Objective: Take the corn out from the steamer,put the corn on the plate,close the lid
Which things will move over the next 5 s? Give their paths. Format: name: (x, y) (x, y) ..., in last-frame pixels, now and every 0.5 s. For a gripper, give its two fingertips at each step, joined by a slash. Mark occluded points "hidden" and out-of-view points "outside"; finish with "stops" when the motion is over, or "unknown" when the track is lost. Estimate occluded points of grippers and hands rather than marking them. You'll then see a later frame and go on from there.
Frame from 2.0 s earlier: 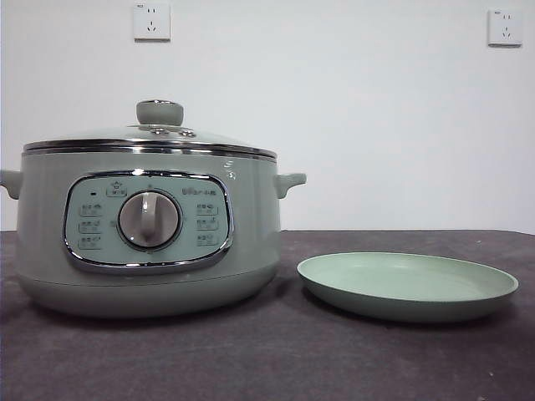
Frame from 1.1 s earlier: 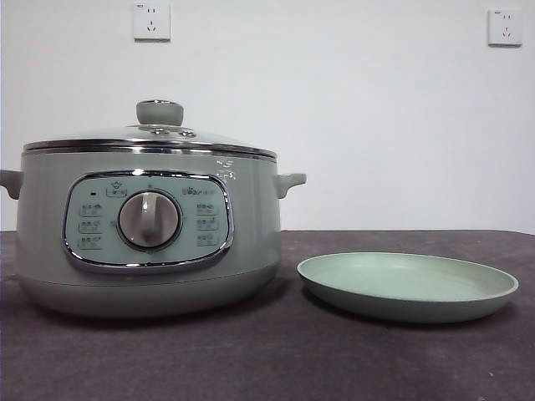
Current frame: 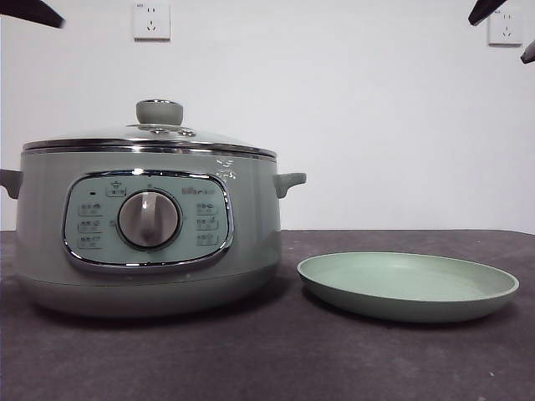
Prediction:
glass lid with knob: (150, 134) (150, 134) (150, 134) (150, 133) (129, 81) (96, 0) hidden hidden hidden hidden hidden
yellow corn cob: hidden hidden hidden hidden hidden hidden hidden hidden (305, 71) (392, 151) (394, 258)
left gripper: (63, 24)/(96, 0) (132, 70)/(179, 39) (148, 120)/(192, 104) (148, 124)/(186, 116) (147, 123)/(184, 116) outside outside outside outside outside outside
right gripper: (471, 23)/(522, 61) (473, 24)/(522, 60) (473, 24)/(522, 60) (471, 20)/(519, 57) (441, 24)/(473, 47) (340, 55)/(359, 60) (169, 99)/(221, 123) (171, 213)/(209, 211) (286, 76)/(321, 63) (370, 162)/(404, 145) (373, 265)/(405, 253)

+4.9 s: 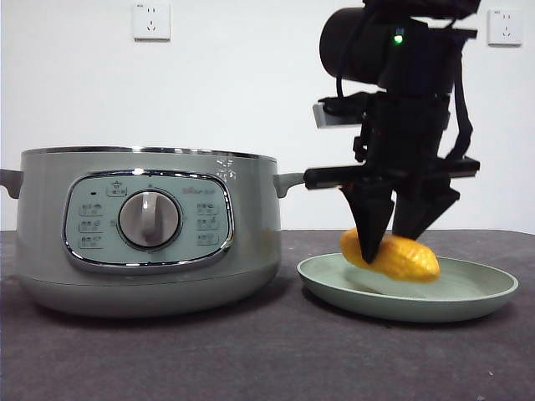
glass lid with knob: hidden hidden (85, 10) (118, 89) (150, 126) (153, 132) stops
yellow corn cob: (390, 255) (413, 270) stops
left gripper: outside outside outside (115, 65)/(155, 64) (149, 112)/(187, 107) (151, 122)/(189, 116) (152, 125)/(190, 119) (114, 54)/(172, 34) outside outside outside
right gripper: (369, 262)/(400, 250) (390, 274)/(426, 263) (395, 268)/(439, 266) (406, 169)/(450, 172) (436, 121)/(480, 126) (441, 120)/(486, 126) (444, 120)/(488, 126) (447, 105)/(491, 111) (458, 0)/(498, 1) outside outside

